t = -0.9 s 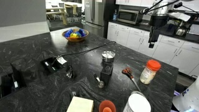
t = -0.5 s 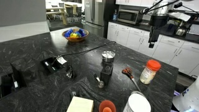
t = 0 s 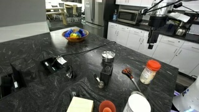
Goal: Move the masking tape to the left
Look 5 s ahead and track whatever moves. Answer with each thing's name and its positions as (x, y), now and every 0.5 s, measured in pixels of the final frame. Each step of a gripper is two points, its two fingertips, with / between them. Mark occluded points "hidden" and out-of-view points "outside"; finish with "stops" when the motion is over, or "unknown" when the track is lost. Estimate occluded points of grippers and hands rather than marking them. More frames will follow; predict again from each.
gripper: (149, 44)/(150, 49) (135, 49)/(140, 58) (128, 51)/(134, 61) (128, 51)/(134, 61) (128, 51)/(134, 61) (129, 56)/(137, 67) (127, 68)/(136, 80) (128, 72)/(137, 84) (129, 78)/(138, 90) (130, 88)/(138, 100) (129, 91)/(134, 99)

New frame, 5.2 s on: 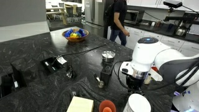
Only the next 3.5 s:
roll of dark masking tape: (137, 97) (137, 97) (137, 78) (122, 66) (108, 71) (94, 79) (80, 87) (79, 88)
gripper: (129, 92)/(133, 98) (131, 93)/(131, 94) (132, 75)/(133, 76) (120, 58)/(120, 59) (99, 62)/(100, 63) (84, 74)/(84, 75) (79, 81)/(79, 83) (77, 77)/(79, 84)

